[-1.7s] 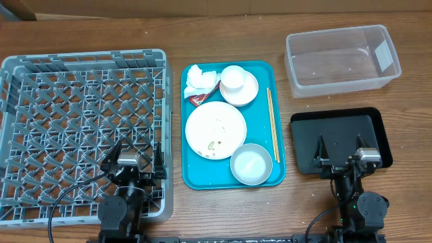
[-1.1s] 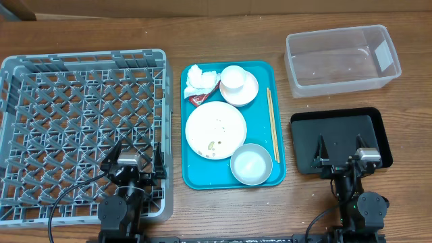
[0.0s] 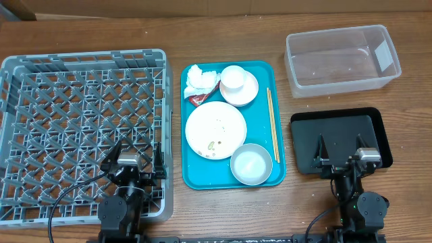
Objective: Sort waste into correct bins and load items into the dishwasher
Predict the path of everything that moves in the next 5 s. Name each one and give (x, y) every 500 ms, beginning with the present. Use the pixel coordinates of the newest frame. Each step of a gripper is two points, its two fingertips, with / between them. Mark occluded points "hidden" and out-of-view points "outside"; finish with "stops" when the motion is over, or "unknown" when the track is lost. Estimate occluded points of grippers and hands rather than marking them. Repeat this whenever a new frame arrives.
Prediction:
robot's right gripper: (320, 136)/(357, 136) (320, 136)/(357, 136) (320, 136)/(357, 136) (320, 136)/(357, 136) (320, 136)/(357, 136) (327, 132)/(365, 133) (329, 145)/(342, 128) (394, 146)/(387, 123) (341, 27)/(362, 25) (220, 46)/(254, 37) (196, 67)/(226, 55)

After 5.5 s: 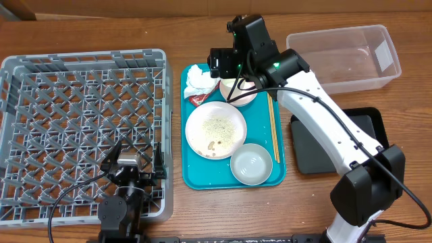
robot's right gripper: (209, 62)/(237, 61) (204, 72)/(230, 72) (202, 84)/(229, 85) (230, 113)/(265, 122) (218, 122)/(250, 130) (187, 71)/(208, 79) (189, 85)/(205, 95) (195, 86)/(209, 96) (197, 87)/(204, 93) (197, 87)/(203, 92) (199, 91)/(200, 93)

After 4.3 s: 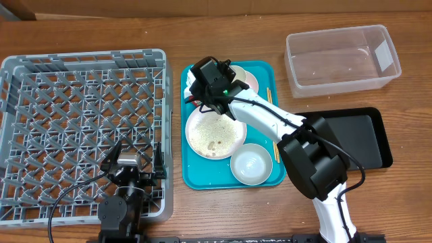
large crumpled white napkin: (201, 80) (198, 81) (196, 82) (195, 80) (213, 77) (260, 74) (307, 71) (326, 70) stops
robot's right gripper: (198, 87)/(202, 91) (199, 91)/(204, 95) (193, 94)/(193, 94) (190, 86)/(190, 86) (213, 48)/(213, 48) (330, 19)/(331, 21) (327, 23)/(333, 33) (236, 39)/(253, 52) (188, 86)/(210, 94) (192, 86)/(211, 97) (195, 88)/(210, 99)

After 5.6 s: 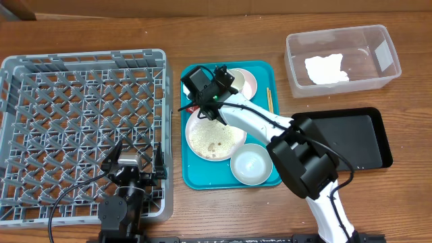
red wrapper: (202, 97) (201, 94) (212, 76) (260, 44) (282, 52) (304, 61) (321, 68) stops
robot's right gripper: (199, 90)/(210, 98) (204, 96)/(204, 97) (212, 65)/(212, 65) (295, 27)/(295, 27) (354, 19)/(364, 44) (274, 25)/(294, 43) (186, 65)/(213, 70) (184, 85)/(210, 84) (185, 91)/(206, 89) (184, 93)/(205, 90) (181, 99)/(202, 95)

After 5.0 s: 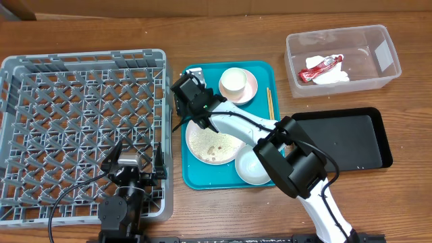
robot's left gripper: (122, 142)/(158, 143) (122, 142)/(158, 143) (122, 142)/(158, 143) (122, 142)/(158, 143) (122, 142)/(158, 143) (122, 142)/(158, 143) (122, 142)/(158, 143) (122, 142)/(158, 143) (122, 142)/(158, 143) (121, 142)/(158, 143) (148, 134)/(178, 155)
robot's right gripper: (181, 99)/(202, 95) (186, 96)/(195, 95) (191, 91)/(191, 91) (258, 12)/(258, 12) (343, 16)/(363, 37) (334, 37)/(357, 63) (372, 62)/(393, 91) (376, 62)/(396, 92) stops

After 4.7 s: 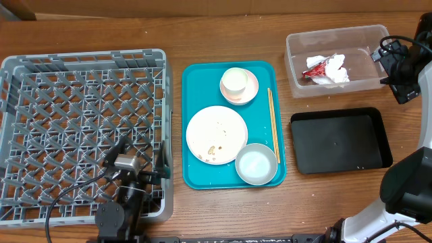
pale grey bowl: (256, 164) (256, 164) (256, 164) (256, 164) (256, 164) (256, 164) (256, 164) (256, 164) (261, 156) (207, 114) (130, 61)
robot's left gripper: (127, 136)/(163, 141) (155, 136)/(183, 159) (164, 118)/(192, 121) (214, 131)/(248, 141) (243, 143)/(274, 157) (253, 158)/(284, 175) (264, 165)/(281, 176) (263, 175)/(273, 181) (279, 169)/(279, 169) (258, 105)/(258, 105) (136, 51)/(136, 51)

